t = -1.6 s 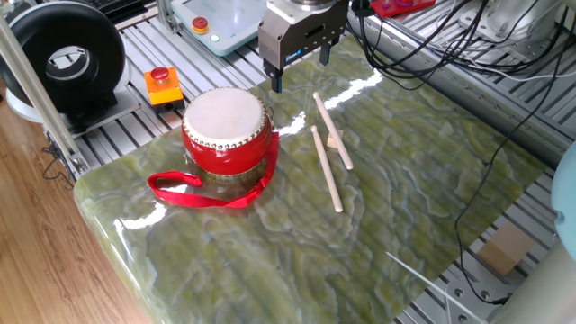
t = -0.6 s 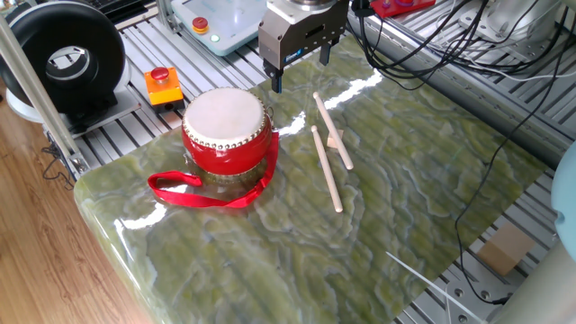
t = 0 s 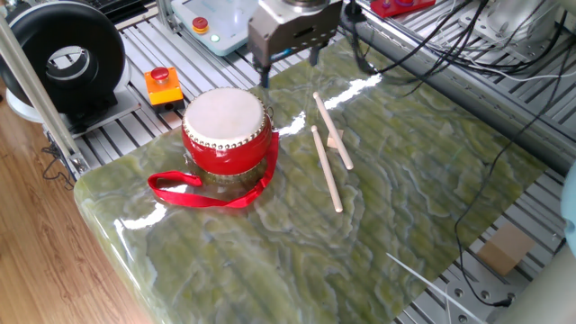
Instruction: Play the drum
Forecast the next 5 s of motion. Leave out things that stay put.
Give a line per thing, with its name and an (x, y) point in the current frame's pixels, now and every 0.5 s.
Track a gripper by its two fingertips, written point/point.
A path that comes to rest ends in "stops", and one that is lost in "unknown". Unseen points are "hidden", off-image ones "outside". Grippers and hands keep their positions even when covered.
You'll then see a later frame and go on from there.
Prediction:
gripper: (287, 72)/(290, 71) (283, 74)/(286, 72) (312, 74)/(315, 73) (334, 72)/(337, 71) (341, 73)/(344, 72) (339, 73)/(342, 72) (332, 75)/(335, 74) (332, 77)/(335, 77) (335, 80)/(338, 79) (345, 68)/(349, 67) (349, 64)/(352, 63)

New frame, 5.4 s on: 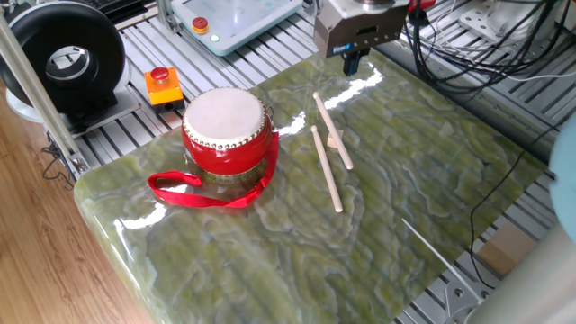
gripper: (349, 74)/(352, 73) (354, 85)/(358, 84) (359, 81)/(362, 80) (351, 75)/(354, 74) (343, 76)/(346, 75) (344, 88)/(347, 87) (352, 110)/(355, 109) (356, 121)/(359, 120) (357, 122)/(359, 121) (347, 115)/(350, 114) (352, 114)/(355, 113)

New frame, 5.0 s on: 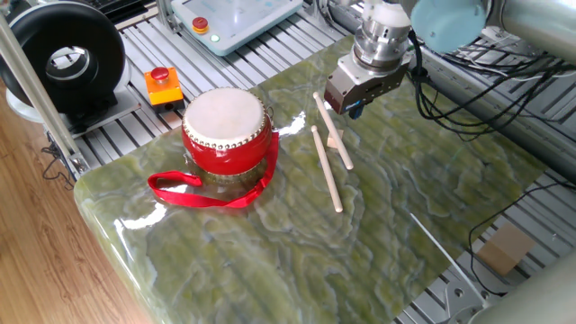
gripper: (352, 114)/(355, 113) (345, 101)/(347, 100) (326, 89)/(329, 89) (322, 93)/(325, 93) (323, 98)/(326, 98) (331, 109)/(334, 109) (330, 113)/(333, 113) (331, 119)/(334, 119) (333, 122)/(336, 122) stops

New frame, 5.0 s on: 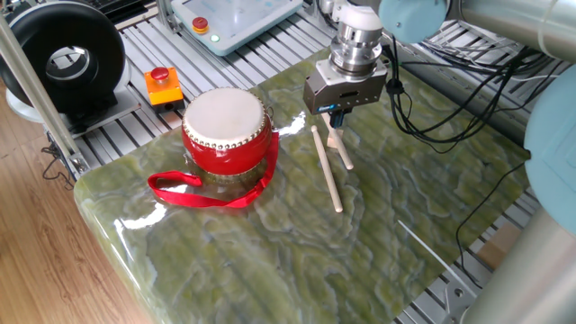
gripper: (333, 124)/(336, 124) (324, 125)/(336, 122) (320, 125)/(347, 118) (331, 124)/(349, 120) (326, 122)/(345, 119) (318, 124)/(337, 121) (324, 125)/(334, 124) (327, 127)/(337, 126) stops

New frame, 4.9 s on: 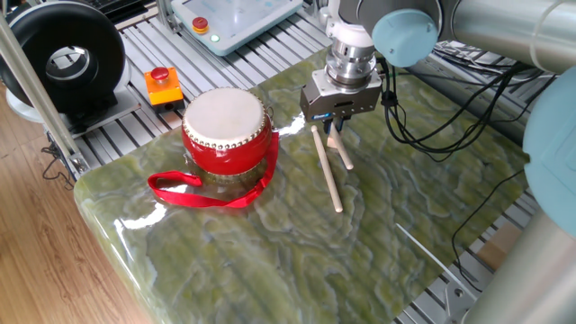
wooden drumstick: (333, 131) (333, 131) (334, 132) (334, 133) (331, 128) (324, 114) (322, 106) (322, 109) (325, 104) (328, 93) (328, 89)
gripper: (327, 130)/(337, 129) (331, 130)/(334, 130) (332, 131)/(335, 131) (333, 133)/(336, 133) (329, 125)/(332, 125) (320, 109)/(323, 108) (316, 99)/(319, 99) (317, 105)/(320, 104) (325, 98)/(328, 96) (326, 90)/(329, 89) (327, 89)/(329, 88)

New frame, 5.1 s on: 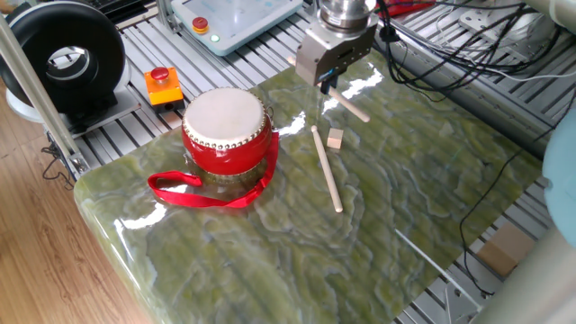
wooden drumstick: (328, 89) (299, 95) (269, 121) (255, 132) (253, 134) (261, 133) (257, 126) (262, 124) (269, 124) (270, 130) (272, 137)
gripper: (324, 88)/(326, 86) (290, 94)/(293, 93) (259, 117)/(263, 116) (250, 137)/(254, 135) (253, 133)/(257, 131) (267, 134)/(270, 132) (256, 124)/(259, 122) (263, 146)/(266, 144) (272, 125)/(275, 123) (266, 127)/(269, 126) (276, 138)/(279, 136)

